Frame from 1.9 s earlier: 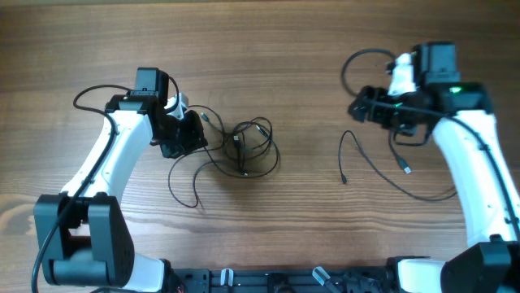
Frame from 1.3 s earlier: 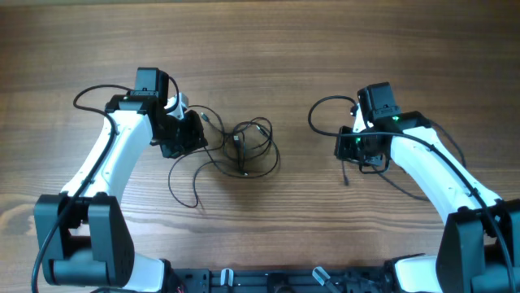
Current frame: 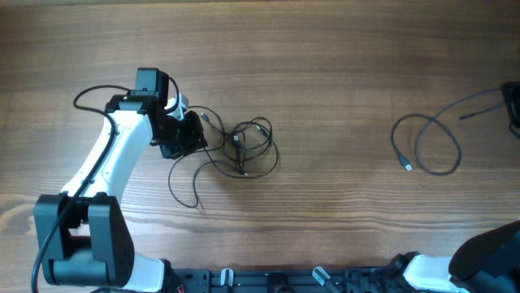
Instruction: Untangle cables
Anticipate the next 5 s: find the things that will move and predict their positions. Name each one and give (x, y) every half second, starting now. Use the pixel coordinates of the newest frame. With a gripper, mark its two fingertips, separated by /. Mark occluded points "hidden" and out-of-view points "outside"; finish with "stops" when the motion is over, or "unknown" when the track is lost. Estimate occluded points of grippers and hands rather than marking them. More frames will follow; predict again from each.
thin black cable: (248, 142) (248, 142) (249, 140) (252, 138) (251, 141) (251, 141) (251, 141) (251, 141) (298, 97) (356, 47) (357, 71)
long black cable: (218, 156) (218, 156) (225, 156) (231, 155) (219, 156) stops
robot's left gripper: (206, 145)/(206, 145) (206, 145)/(206, 145) (224, 124)/(224, 124) (226, 124)/(226, 124) (201, 137)/(201, 137) (201, 138)/(201, 138) (201, 140)/(201, 140) (201, 140)/(201, 140) (197, 146)/(197, 146) stops
robot's right gripper: (504, 83)/(509, 99) (486, 90)/(498, 123) (418, 81)/(442, 105) (304, 105)/(336, 106) (258, 139)/(286, 136) (250, 147)/(266, 146) (250, 147)/(259, 146) (252, 149)/(253, 149) (293, 94)/(293, 94) (414, 21)/(415, 22) (366, 55)/(366, 55)

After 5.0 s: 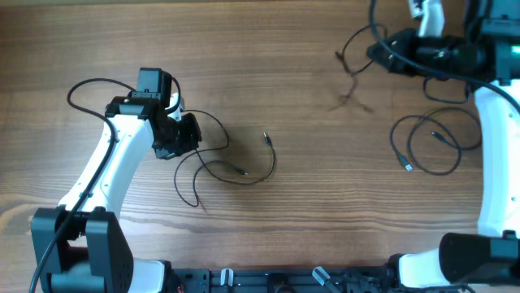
thin black cable: (357, 71) (327, 105) (353, 101) (417, 92) (455, 94) (445, 94) stops
long black cable: (219, 160) (219, 160) (219, 160) (219, 160) (219, 160) (219, 160) (250, 159) stops
robot's left gripper: (197, 145)/(197, 145) (197, 143)/(197, 143) (197, 146)/(197, 146) (196, 146)/(196, 146) (196, 147)/(196, 147) (200, 140)/(200, 140) (255, 124)/(265, 122) (208, 126)/(241, 119) (141, 143)/(174, 119) (130, 149)/(161, 122) (130, 150)/(161, 122)
robot's right gripper: (366, 55)/(366, 55) (351, 86)/(351, 86) (412, 68)/(412, 68) outside (507, 96)/outside (464, 76)/(485, 106) (366, 87)/(398, 96) (310, 106)/(344, 103) (257, 128)/(292, 119) (224, 156)/(261, 155) (224, 170)/(259, 168)

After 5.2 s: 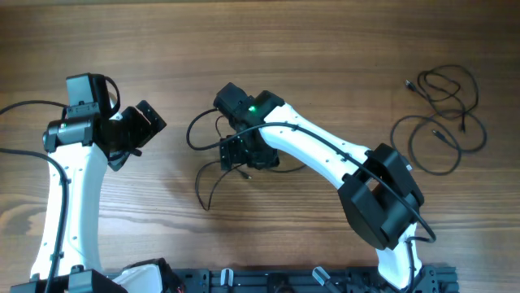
long black cable: (250, 160) (250, 160) (250, 160) (251, 159) (252, 158) (252, 160) (252, 160) (260, 168) (258, 181) (256, 194) (254, 202)
robot's right gripper: (228, 167)/(258, 165) (239, 165)/(253, 164) (249, 162)/(252, 161) (251, 161)/(252, 161) (267, 143)/(269, 143) (247, 131)/(279, 121) (231, 150)/(246, 144) (261, 158)/(262, 158) (240, 180)/(240, 180) (236, 188)/(239, 188) (233, 196)/(249, 199)

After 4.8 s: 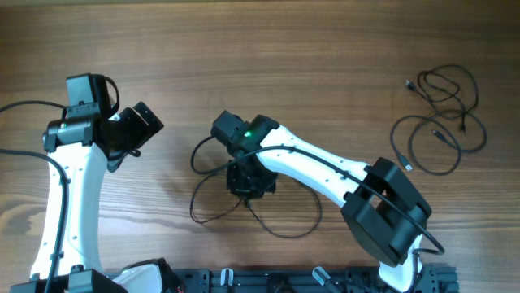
long black cable: (254, 202) (253, 203) (249, 203) (250, 202) (261, 193) (314, 161) (391, 116) (425, 101) stops
robot's left gripper: (125, 152)/(156, 124) (122, 153)/(154, 125) (122, 153)/(154, 125) (122, 153)/(154, 125) (122, 153)/(154, 125) (122, 153)/(154, 126) (122, 154)/(154, 126) (122, 155)/(154, 127) (147, 123)/(183, 104) (158, 149)/(200, 140) (155, 160)/(197, 151)
robot's right gripper: (241, 197)/(247, 198) (226, 198)/(247, 202) (222, 216)/(242, 221) (226, 216)/(237, 220) (238, 205)/(238, 205) (320, 137)/(320, 137) (461, 86)/(461, 86) (475, 78)/(506, 107) (383, 69)/(421, 81) (364, 87)/(396, 91) (379, 86)/(416, 89)

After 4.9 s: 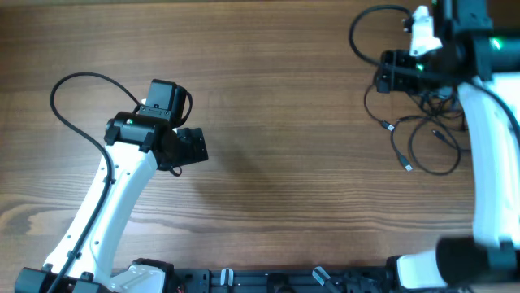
robot's left gripper: (155, 161)/(197, 152) (149, 164)/(191, 152) (137, 167)/(180, 155) stops
robot's right gripper: (376, 80)/(412, 84) (372, 137)/(417, 141) (384, 150)/(433, 153) (383, 148)/(430, 152) (388, 158)/(437, 161) (380, 164)/(425, 162) (384, 145)/(432, 138) (381, 144)/(429, 138) (368, 152)/(412, 147) stops

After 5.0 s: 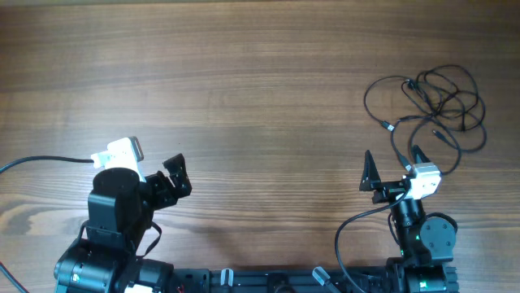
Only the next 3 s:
robot's left gripper: (138, 169)/(181, 157) (129, 168)/(171, 154) (133, 161)/(169, 151) (128, 150)/(167, 146) (137, 158)/(176, 153) stops

